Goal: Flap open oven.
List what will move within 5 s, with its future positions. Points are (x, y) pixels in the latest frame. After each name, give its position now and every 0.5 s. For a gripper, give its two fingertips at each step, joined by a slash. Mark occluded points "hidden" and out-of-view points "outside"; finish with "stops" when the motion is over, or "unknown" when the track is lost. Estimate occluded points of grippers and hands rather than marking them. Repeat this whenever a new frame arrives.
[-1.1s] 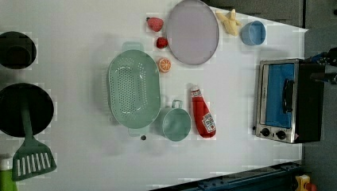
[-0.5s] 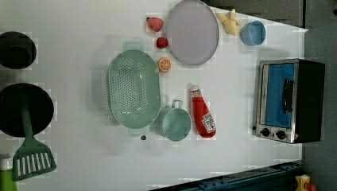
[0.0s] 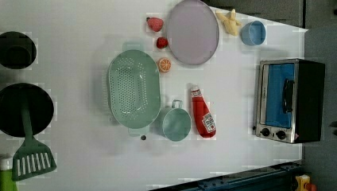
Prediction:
blue oven door with black handle: (280, 95) (280, 95) (280, 95) (280, 95) (280, 95) (280, 95) (280, 95) (278, 95) (266, 95) (257, 94) (252, 93)
robot gripper: (331, 125)/(333, 132) outside outside (322, 108)/(323, 110) (304, 102)/(306, 104) (290, 97)/(291, 99) (288, 98)/(290, 100) (284, 97)/(286, 99) (264, 97)/(266, 99) (249, 96)/(251, 98) (243, 93)/(245, 95)

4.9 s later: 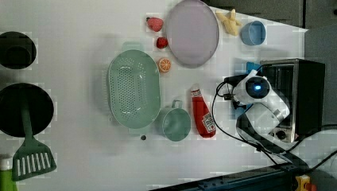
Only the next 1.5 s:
robot gripper: (242, 95)/(244, 98) (247, 84)/(248, 86) (290, 80)/(291, 84) (326, 92)/(329, 97)

